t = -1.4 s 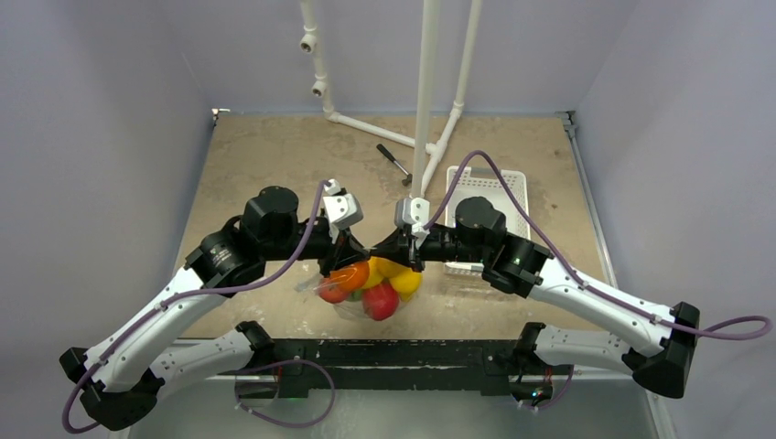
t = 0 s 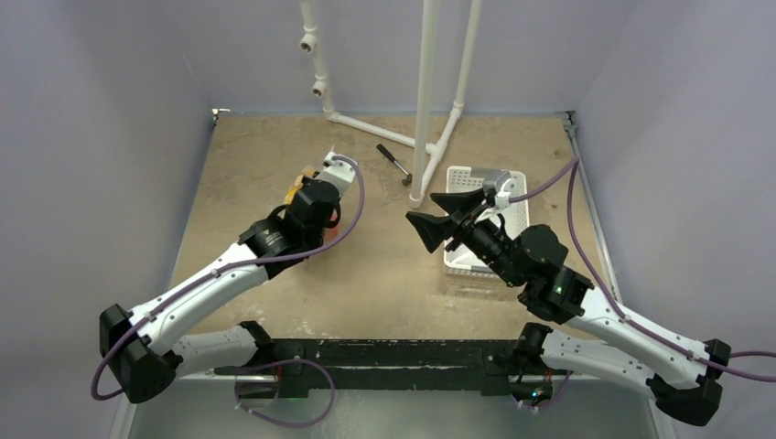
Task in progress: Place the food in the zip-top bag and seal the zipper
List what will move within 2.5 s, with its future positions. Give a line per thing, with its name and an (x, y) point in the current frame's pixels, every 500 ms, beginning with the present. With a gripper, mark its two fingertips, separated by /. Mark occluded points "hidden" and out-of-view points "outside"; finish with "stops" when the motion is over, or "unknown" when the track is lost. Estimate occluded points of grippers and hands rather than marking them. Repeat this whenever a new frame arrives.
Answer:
clear zip-top bag with colorful toy food: (313, 209) (327, 223) (336, 237) (348, 244) (361, 249) (373, 254)
robot's left gripper: (315, 190)/(315, 190) (343, 204)/(343, 204) (371, 228)/(388, 235) (381, 239)/(411, 255) (366, 222)/(399, 239) (328, 209)/(366, 223)
robot's right gripper: (409, 212)/(429, 195) (416, 209)/(440, 196) (411, 210)/(441, 203) (419, 209)/(449, 211) (430, 200)/(459, 210) (425, 188)/(459, 199)

